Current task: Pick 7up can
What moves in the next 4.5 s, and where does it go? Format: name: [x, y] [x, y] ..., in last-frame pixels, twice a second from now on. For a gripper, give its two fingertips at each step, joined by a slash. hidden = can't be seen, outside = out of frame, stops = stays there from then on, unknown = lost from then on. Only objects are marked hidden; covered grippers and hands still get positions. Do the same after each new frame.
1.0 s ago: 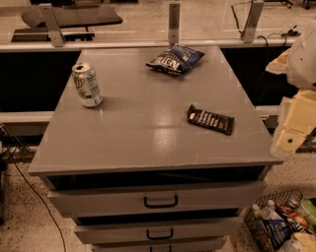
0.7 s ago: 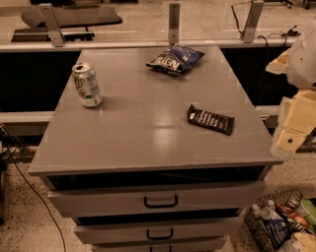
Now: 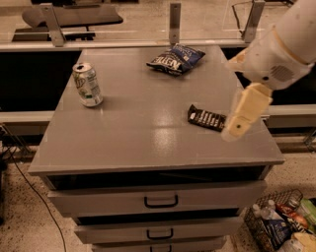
7up can: [87, 85] [87, 85] [87, 85] [87, 85] [87, 85] [87, 85] [87, 85] [85, 86] [80, 90] [82, 89]
robot gripper: [229, 137]/[228, 65] [178, 132]/[183, 67] [159, 130]/[167, 67] [145, 126]/[156, 66] [114, 117]/[129, 62] [94, 111]/[115, 60] [79, 107]/[104, 60] [68, 102]/[90, 66] [66, 96]/[82, 73] [71, 95]/[86, 71]

